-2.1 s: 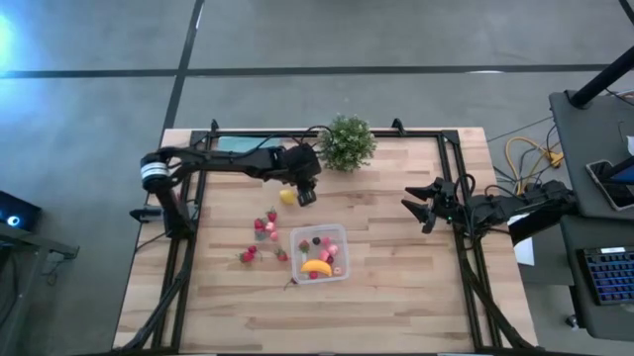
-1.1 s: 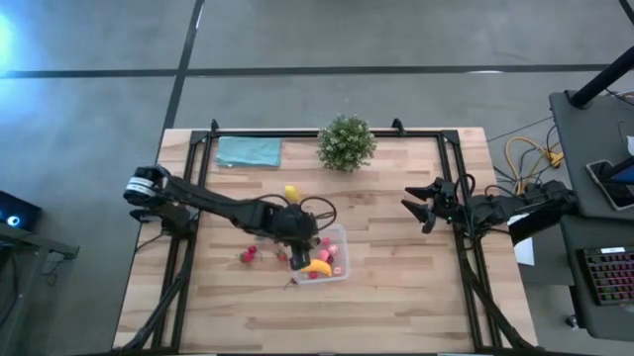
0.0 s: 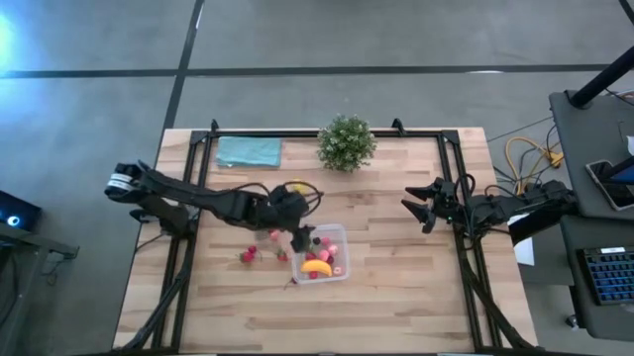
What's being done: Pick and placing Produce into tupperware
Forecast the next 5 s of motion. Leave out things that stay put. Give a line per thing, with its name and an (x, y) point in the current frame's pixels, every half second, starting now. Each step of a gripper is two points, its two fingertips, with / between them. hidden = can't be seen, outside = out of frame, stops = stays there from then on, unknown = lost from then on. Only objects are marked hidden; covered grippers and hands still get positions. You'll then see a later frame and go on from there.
yellow lemon: (299, 187) hidden (310, 184) hidden hidden hidden hidden (325, 185) (325, 186) (338, 182) (354, 178)
robot's left gripper: (306, 206)/(315, 223) (307, 175)/(316, 192) (305, 170)/(314, 185) (309, 165)/(322, 173) (309, 168)/(322, 176) (320, 166)/(332, 174) (330, 168)/(339, 181) (325, 179)/(331, 193) (320, 180)/(325, 194) (325, 172)/(332, 184) (331, 179)/(337, 192)

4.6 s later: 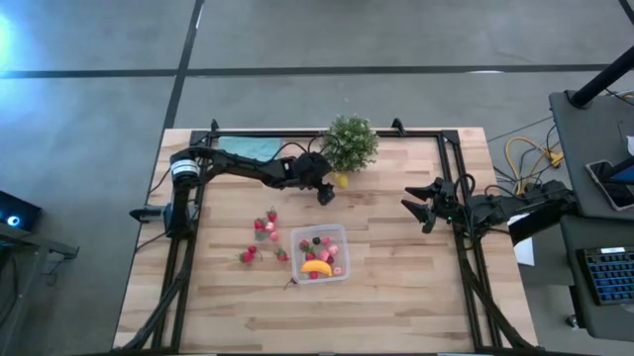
yellow lemon: (341, 181) (357, 177) (373, 171) (387, 164) (394, 159) hidden hidden hidden hidden (429, 142) (430, 146)
robot's left gripper: (326, 172)/(333, 184) (331, 181)/(337, 193) (325, 176)/(332, 188) (322, 170)/(330, 182) (315, 157)/(325, 169) (313, 156)/(323, 167) (307, 156)/(318, 167) (307, 153)/(317, 164) (309, 151)/(319, 161) stops
robot's right gripper: (401, 200)/(405, 189) (401, 200)/(405, 189) (402, 200)/(405, 189) (417, 167)/(427, 162) (401, 167)/(409, 161) (404, 151)/(416, 150) (409, 155)/(424, 153) (413, 153)/(427, 152) (413, 139)/(428, 137) (418, 147)/(429, 139) (420, 148)/(432, 140)

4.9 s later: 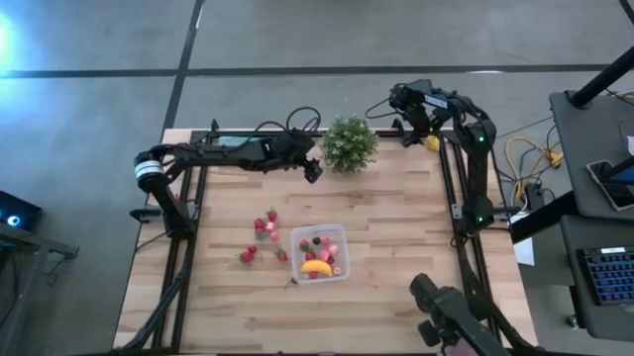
yellow lemon: (432, 143) (421, 156) (408, 167) (393, 175) (377, 184) (364, 193) (353, 206) (344, 217) (338, 222) stops
green potted plant: (350, 143) (350, 143) (350, 143) (348, 147) (343, 157) stops
robot's left gripper: (307, 147)/(318, 158) (306, 145)/(316, 156) (306, 145)/(316, 156) (306, 145)/(316, 156) (306, 145)/(316, 156) (306, 145)/(316, 156) (311, 152)/(319, 164) (309, 167)/(315, 180) (311, 194)/(313, 208) (318, 205)/(319, 220) (320, 213)/(320, 227)
robot's right gripper: (422, 146)/(433, 138) (420, 151)/(432, 144) (408, 150)/(421, 145) (395, 164)/(407, 158) (382, 171)/(393, 165) (387, 142)/(400, 139) (388, 164)/(401, 159) (375, 202)/(387, 197) (365, 230)/(375, 224) (350, 233)/(361, 227) (344, 232)/(353, 224)

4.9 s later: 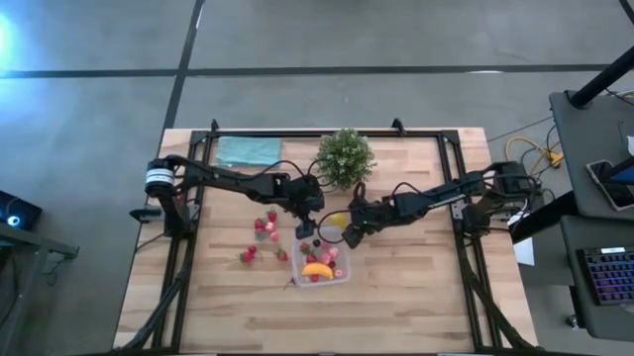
yellow lemon: (338, 220) (342, 222) (342, 222) (333, 222) (328, 222) (329, 222) (329, 222) (329, 222) (330, 223) (329, 223) (325, 222)
robot's left gripper: (320, 210)/(320, 225) (317, 219)/(318, 234) (302, 205)/(306, 221) (283, 199)/(287, 214) stops
robot's right gripper: (344, 234)/(353, 225) (345, 233)/(352, 222) (345, 233)/(350, 221) (336, 226)/(340, 213) (328, 228)/(332, 214) (332, 229)/(335, 215) (331, 229)/(334, 215) (331, 227)/(334, 216) (329, 227)/(331, 216) stops

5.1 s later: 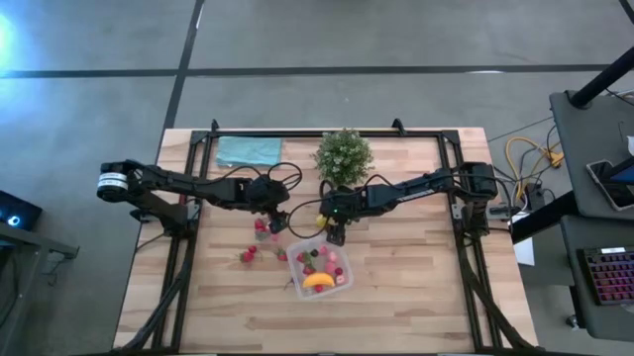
yellow lemon: (324, 222) (330, 223) (333, 224) (332, 224) (332, 223) (329, 221) (322, 216) (318, 223) (317, 238) hidden hidden
robot's left gripper: (285, 198)/(290, 212) (284, 198)/(290, 212) (284, 198)/(290, 212) (284, 198)/(289, 213) (284, 198)/(289, 213) (284, 198)/(289, 213) (285, 198)/(290, 212) (286, 200)/(293, 213) (279, 203)/(284, 218) (266, 218)/(268, 233) (257, 227)/(259, 243)
robot's right gripper: (324, 228)/(328, 214) (323, 231)/(327, 215) (329, 230)/(332, 217) (325, 229)/(329, 215) (326, 228)/(329, 216) (325, 226)/(328, 215) (319, 220)/(322, 208) (321, 228)/(324, 215) (315, 249)/(318, 235) (307, 262)/(314, 247) (312, 260)/(325, 240)

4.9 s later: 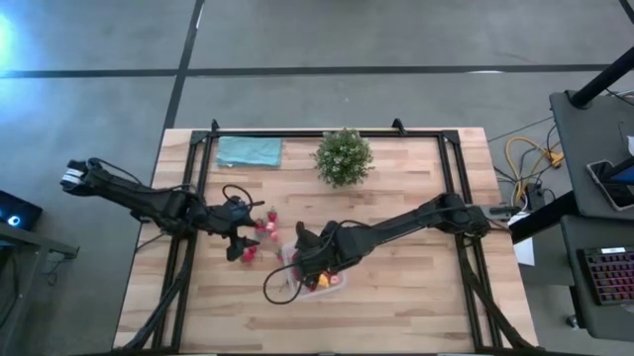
robot's left gripper: (258, 225)/(260, 241) (264, 235)/(267, 251) (280, 249)/(284, 265) (290, 246)/(294, 262) (276, 252)/(277, 270) (290, 273)/(292, 291) (290, 273)/(293, 291) (291, 274)/(293, 292) (291, 271)/(294, 289) stops
robot's right gripper: (304, 265)/(317, 244) (326, 253)/(339, 233) (340, 249)/(352, 230) (347, 245)/(360, 228) (346, 247)/(358, 228) (353, 250)/(364, 230) (356, 250)/(366, 229) (360, 231)/(372, 211) (382, 226)/(387, 204) (400, 243)/(390, 222) (399, 228)/(394, 210)

